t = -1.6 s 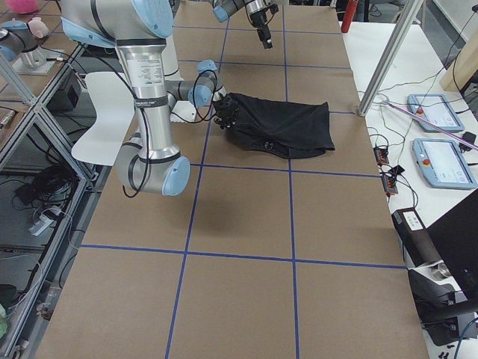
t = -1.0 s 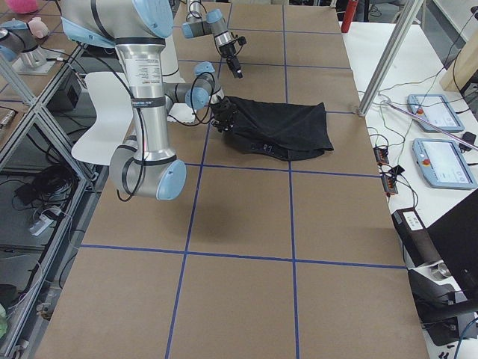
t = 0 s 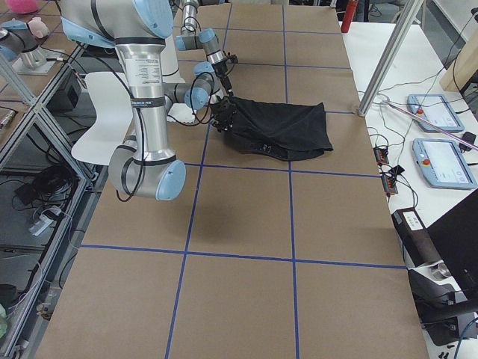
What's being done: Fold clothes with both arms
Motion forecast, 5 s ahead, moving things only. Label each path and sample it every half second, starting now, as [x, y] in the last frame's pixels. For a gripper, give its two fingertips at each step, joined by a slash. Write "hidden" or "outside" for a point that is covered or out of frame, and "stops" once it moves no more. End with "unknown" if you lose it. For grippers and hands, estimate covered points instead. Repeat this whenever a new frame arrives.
black T-shirt: [279, 128] [279, 128] [279, 128] [277, 128] [273, 128] [270, 127] [271, 128] [276, 129] [281, 129] [286, 129] [289, 129]
robot's left gripper: [229, 94]/[232, 96] [228, 97]/[230, 99] [226, 99]/[228, 100] [227, 99]/[227, 99] [228, 94]/[228, 94] [226, 89]/[226, 89] [223, 83]/[223, 82] [246, 74]/[246, 74] [273, 79]/[273, 79] [293, 83]/[293, 83] [309, 87]/[313, 87]
robot's right gripper: [231, 132]/[230, 133] [231, 132]/[230, 132] [231, 132]/[230, 132] [231, 132]/[230, 132] [230, 130]/[230, 130] [226, 125]/[225, 125] [221, 123]/[221, 124] [237, 119]/[236, 119] [268, 123]/[267, 124] [294, 132]/[294, 132] [320, 129]/[314, 135]

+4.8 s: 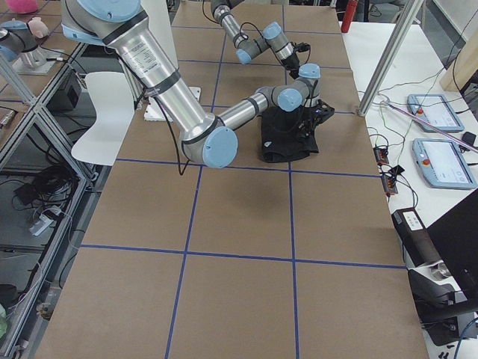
robot's left gripper: [306, 87]/[307, 87] [310, 84]/[318, 83] [303, 73]/[309, 74] [289, 44]/[286, 50] [293, 14]/[287, 21] outside/[286, 3] outside/[279, 2] outside/[278, 1] outside outside outside
robot's right gripper: [310, 135]/[308, 137] [328, 119]/[316, 129] [321, 123]/[309, 135] [313, 151]/[306, 168] [305, 191]/[304, 213] [288, 209]/[292, 233] [285, 210]/[290, 235] [283, 210]/[288, 234] [282, 211]/[286, 235] [279, 212]/[283, 237] [278, 208]/[280, 233]

